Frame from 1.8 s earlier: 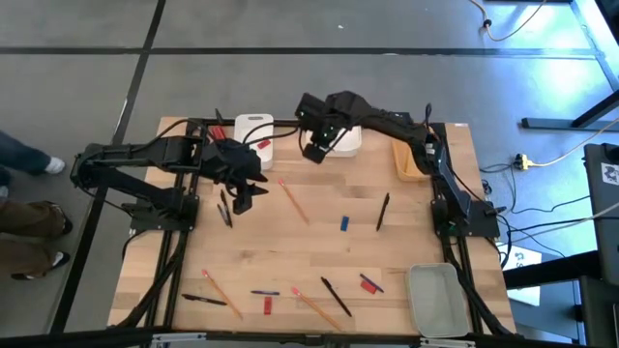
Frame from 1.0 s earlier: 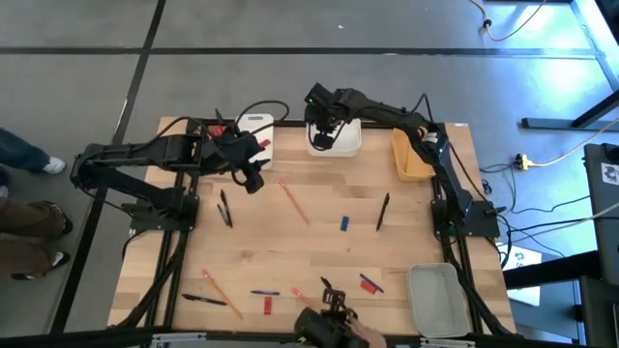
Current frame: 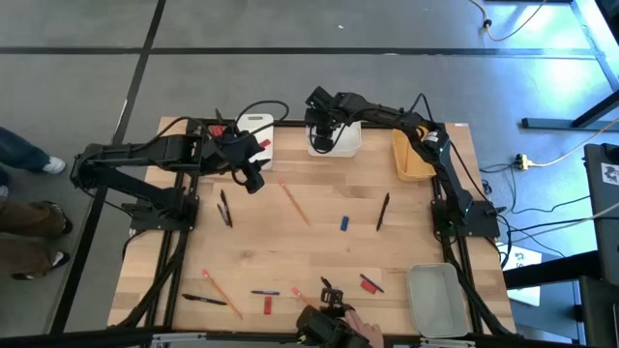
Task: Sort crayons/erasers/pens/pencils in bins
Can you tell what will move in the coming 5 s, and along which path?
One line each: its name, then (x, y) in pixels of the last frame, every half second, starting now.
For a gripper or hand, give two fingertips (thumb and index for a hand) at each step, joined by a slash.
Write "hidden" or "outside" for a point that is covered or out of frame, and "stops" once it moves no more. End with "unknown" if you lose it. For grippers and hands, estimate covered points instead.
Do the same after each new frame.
human hand: (345, 332)/(347, 310) (354, 345)/(357, 330) outside outside outside outside outside outside outside outside outside
robot's left gripper: (265, 150)/(269, 160) (264, 151)/(269, 160) (263, 152)/(267, 161) (265, 160)/(269, 170) (278, 175)/(281, 185) (284, 186)/(283, 198) (283, 199)/(278, 211) stops
robot's right gripper: (320, 131)/(321, 127) (323, 127)/(325, 121) (328, 145)/(332, 140) (342, 174)/(346, 168) (383, 183)/(389, 179) (388, 196)/(394, 194) (381, 203)/(388, 202) (389, 211)/(395, 211) (384, 211)/(390, 211) stops

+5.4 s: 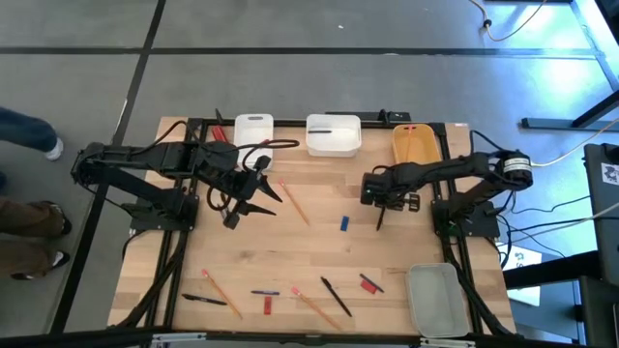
black pen: (383, 212) (382, 212) (382, 212) (381, 211) (379, 206) (381, 209) (395, 236) (409, 263) (421, 284) hidden hidden
robot's left gripper: (281, 203)/(276, 214) (281, 203)/(276, 214) (281, 203)/(276, 214) (281, 203)/(276, 214) (281, 203)/(276, 214) (282, 202)/(276, 214) (283, 196)/(279, 208) (289, 194)/(284, 206) (308, 203)/(303, 214) (316, 216)/(309, 227) (316, 215)/(310, 226)
robot's right gripper: (382, 206)/(388, 207) (379, 208)/(385, 209) (381, 207)/(383, 207) (381, 206)/(383, 207) (378, 203)/(380, 203) (373, 198)/(376, 197) (381, 217)/(384, 215) (396, 249)/(399, 248) (422, 278)/(425, 277) (435, 289)/(438, 289) (431, 294)/(435, 294)

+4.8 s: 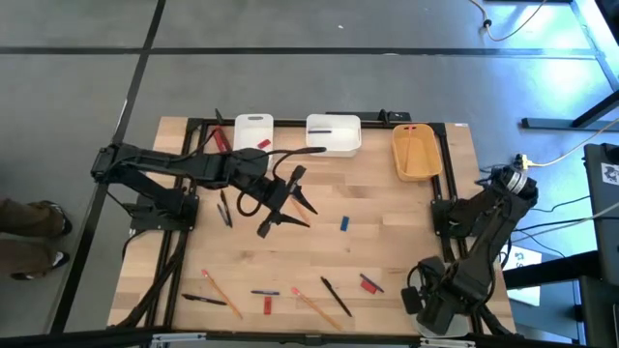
robot's left gripper: (316, 215)/(310, 226) (316, 215)/(310, 226) (316, 215)/(310, 226) (317, 212)/(311, 224) (296, 186)/(295, 198) (277, 169)/(282, 177) (269, 163)/(275, 168) (274, 169)/(274, 178) (280, 177)/(277, 185) stops
robot's right gripper: (431, 298)/(435, 298) (428, 295)/(432, 294) (424, 297)/(428, 296) (421, 299)/(431, 297) (412, 291)/(422, 288) (386, 252)/(394, 246) (373, 214)/(381, 205) (361, 190)/(370, 181) (358, 168)/(368, 161) (359, 157)/(369, 151) (359, 159)/(369, 153)

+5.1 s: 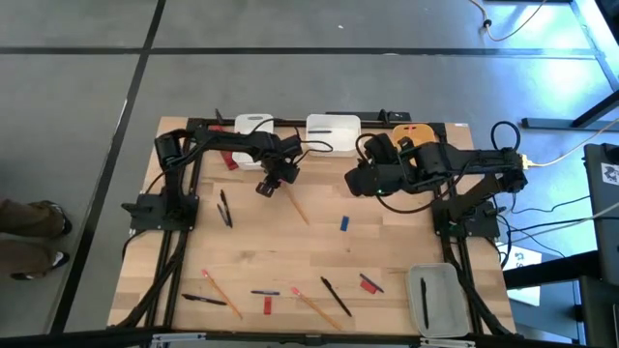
orange pencil: (294, 202) (295, 202) (302, 196) (303, 195) (301, 198) (308, 190) (324, 158) (324, 148) (324, 153) stops
robot's left gripper: (283, 179)/(279, 186) (282, 180)/(279, 185) (281, 182)/(281, 183) (280, 183)/(280, 183) (276, 185)/(276, 185) (283, 179)/(283, 179) (304, 153)/(304, 153) (308, 146)/(308, 146) (309, 150)/(309, 150) stops
robot's right gripper: (359, 159)/(369, 153) (359, 161)/(368, 154) (358, 169)/(367, 162) (341, 188)/(346, 179) (345, 186)/(350, 176) (351, 193)/(354, 182) (352, 185)/(355, 174) (353, 169)/(357, 158) (354, 167)/(357, 157) (351, 166)/(354, 156) (351, 162)/(352, 160)

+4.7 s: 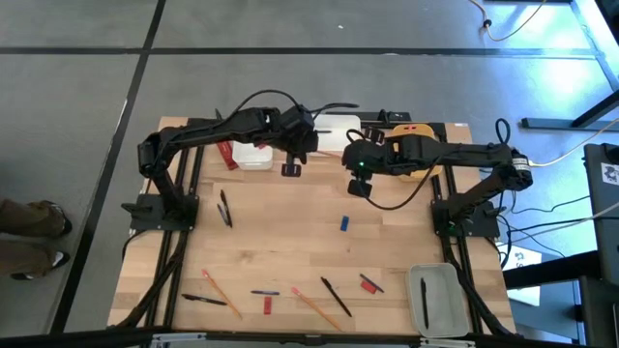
orange pencil: (324, 153) (324, 154) (325, 154) (342, 145) (372, 132) (407, 132) hidden hidden hidden hidden hidden
robot's right gripper: (351, 164)/(352, 158) (351, 163)/(351, 161) (350, 163)/(351, 162) (361, 163)/(361, 162) (386, 144)/(387, 143) (411, 147)/(413, 147) (413, 158)/(414, 158) (415, 160)/(416, 160) (415, 157)/(417, 157) (413, 157)/(419, 157) (408, 153)/(416, 153)

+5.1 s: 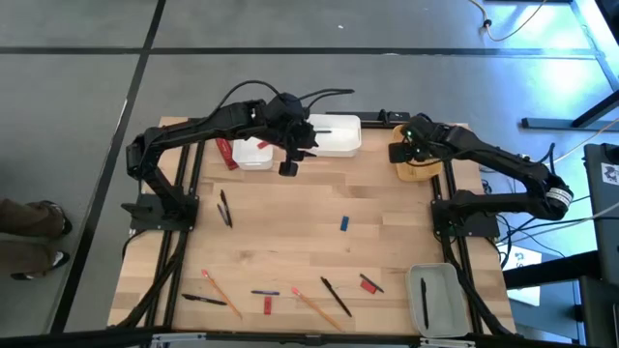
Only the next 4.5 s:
robot's left gripper: (317, 148)/(315, 156) (295, 140)/(296, 148) (258, 156)/(263, 161) (234, 176)/(241, 179) (218, 196)/(226, 197) (225, 204)/(232, 203) stops
robot's right gripper: (403, 153)/(412, 152) (384, 146)/(391, 142) (369, 149)/(374, 142) (355, 161)/(359, 152) (351, 162)/(354, 152) (352, 179)/(351, 168) (355, 175)/(354, 163) (350, 175)/(348, 163) stops

